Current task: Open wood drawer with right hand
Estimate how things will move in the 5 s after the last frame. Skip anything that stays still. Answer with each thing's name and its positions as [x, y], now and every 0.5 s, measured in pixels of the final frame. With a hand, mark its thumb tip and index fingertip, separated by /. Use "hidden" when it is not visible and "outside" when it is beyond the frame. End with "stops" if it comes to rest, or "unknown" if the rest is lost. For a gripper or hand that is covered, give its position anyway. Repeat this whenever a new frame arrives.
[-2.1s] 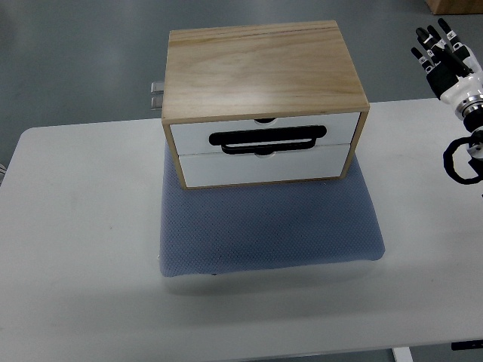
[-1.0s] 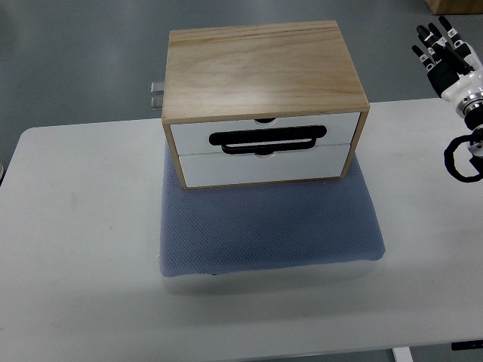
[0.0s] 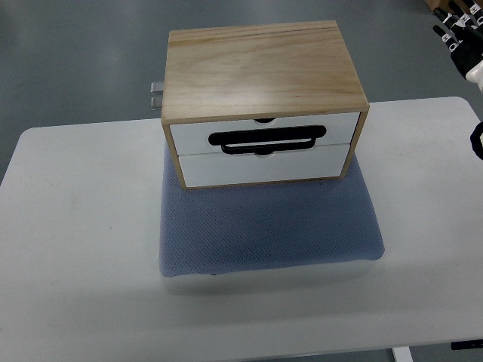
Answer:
black and white robot hand: [435, 10]/[460, 0] outside outside [360, 59]/[314, 12] [330, 115]/[263, 72] [300, 133]/[244, 91] [296, 165]/[243, 130] [290, 175]/[242, 137] [289, 179]/[246, 139] [288, 182]/[246, 140] [284, 183]/[243, 140]

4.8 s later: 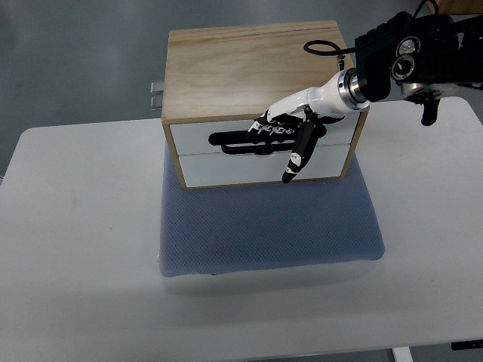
white-fronted wooden drawer with black handle: [266, 135] [266, 136] [266, 140] [267, 146] [267, 152] [269, 157] [269, 161] [267, 164] [266, 166] [268, 163] [270, 162]
black and white robot hand: [285, 182]/[244, 140] [282, 184]/[242, 141] [284, 191]/[242, 151] [288, 202]/[243, 163] [291, 212]/[243, 174] [296, 224]/[244, 189] [300, 235]/[244, 201] [301, 243]/[241, 208] [301, 246]/[240, 212] [302, 242]/[241, 208] [307, 235]/[245, 200]

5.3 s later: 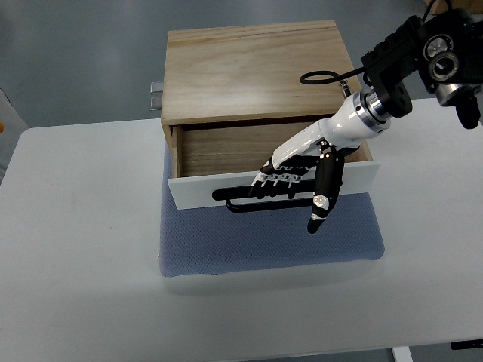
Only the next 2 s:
black and white robot hand: [312, 232]/[249, 195] [298, 192]/[231, 149] outside outside outside

